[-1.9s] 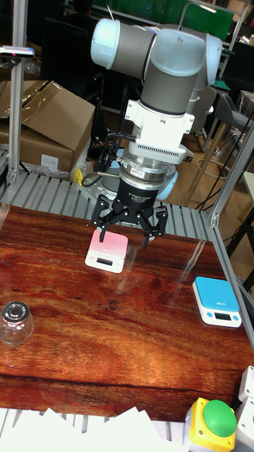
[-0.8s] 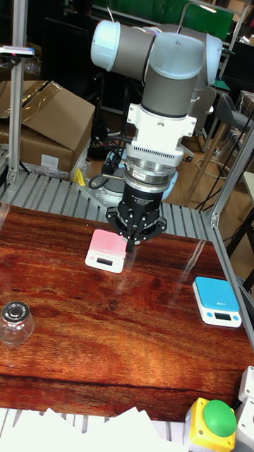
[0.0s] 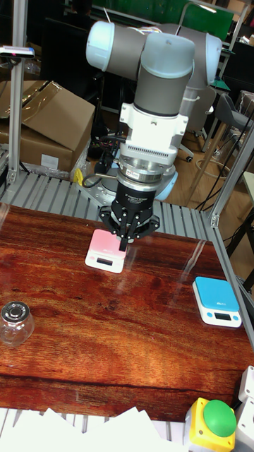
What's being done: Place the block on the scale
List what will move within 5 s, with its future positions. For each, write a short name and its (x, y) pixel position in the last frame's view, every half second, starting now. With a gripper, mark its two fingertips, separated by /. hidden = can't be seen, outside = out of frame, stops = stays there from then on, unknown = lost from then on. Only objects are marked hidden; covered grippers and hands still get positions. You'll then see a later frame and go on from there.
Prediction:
black two-finger gripper: (121, 250)/(124, 251) (117, 246)/(121, 247) (115, 246)/(118, 247) (113, 248)/(116, 248) (81, 250)/(95, 249) (41, 252)/(68, 251) (23, 269)/(54, 265) (6, 285)/(40, 279) (1, 294)/(36, 287) (0, 300)/(33, 294) (0, 307)/(33, 301)

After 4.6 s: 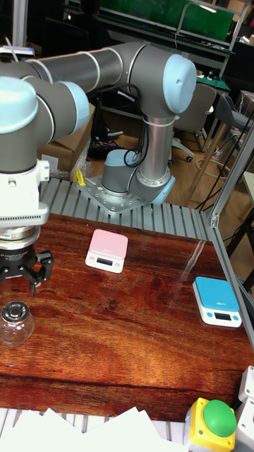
clear glass jar with metal lid: (16, 324) (16, 324) (16, 324) (16, 324) (15, 323) (21, 309) (27, 295) (31, 294) (43, 287) (66, 266) (87, 247)
black two-finger gripper: (0, 302)/(33, 296) (0, 308)/(33, 302) (0, 315)/(33, 308) (0, 320)/(33, 314) (0, 321)/(31, 316) (6, 305)/(38, 303) (12, 290)/(45, 289) (18, 288)/(51, 288) (31, 280)/(63, 280) (55, 258)/(86, 260) (77, 237)/(106, 241)

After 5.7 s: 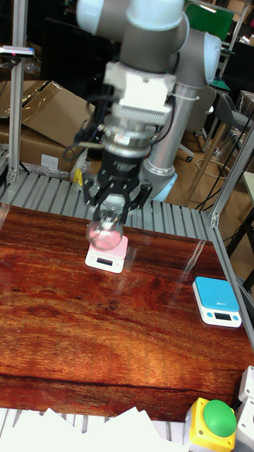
clear glass jar with metal lid: (105, 232) (113, 220) (114, 211) (116, 201) (116, 204) (116, 207) (117, 208) (116, 208) (115, 207) (113, 212) (111, 219)
black two-finger gripper: (95, 220)/(123, 223) (104, 210)/(130, 213) (105, 201)/(130, 203) (106, 191)/(131, 193) (107, 194)/(130, 196) (107, 197)/(131, 199) (108, 199)/(131, 201) (108, 198)/(130, 201) (107, 198)/(129, 201) (105, 203)/(127, 205) (103, 211)/(125, 213)

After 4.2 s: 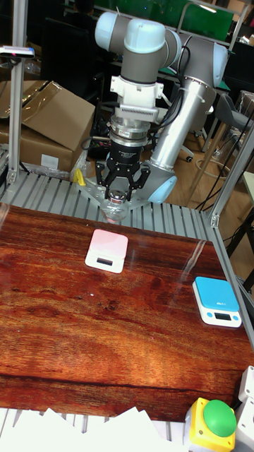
clear glass jar with metal lid: (115, 207) (113, 215) (110, 222) (109, 228) (109, 230) (110, 232) (110, 234) stops
black two-finger gripper: (106, 198)/(128, 201) (104, 206)/(126, 208) (102, 214)/(124, 216) (101, 220)/(122, 222) (101, 222)/(122, 224) (102, 224)/(123, 226) (102, 226)/(123, 228) (102, 226)/(124, 227) (103, 225)/(125, 226) (103, 224)/(126, 224) (103, 221)/(125, 221)

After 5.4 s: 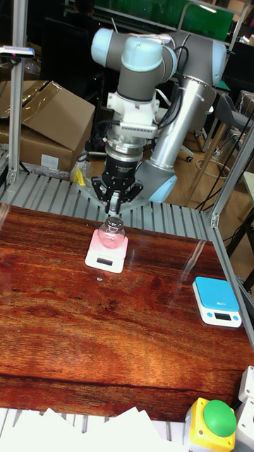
black two-finger gripper: (107, 213)/(117, 214) (104, 216)/(112, 217) (102, 219)/(107, 220) (100, 222)/(103, 222) (91, 227)/(94, 228) (84, 232)/(87, 232) (89, 224)/(92, 225) (93, 217)/(96, 218) (96, 212)/(100, 212) stops

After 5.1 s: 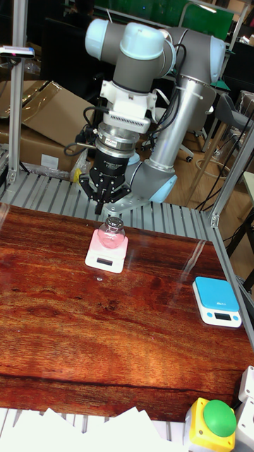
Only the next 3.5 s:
black two-finger gripper: (96, 213)/(99, 214) (95, 224)/(98, 225) (93, 235)/(96, 235) (93, 245)/(96, 246) (96, 256)/(99, 257) (98, 265)/(102, 266) (91, 267)/(95, 268) (84, 269)/(88, 270)

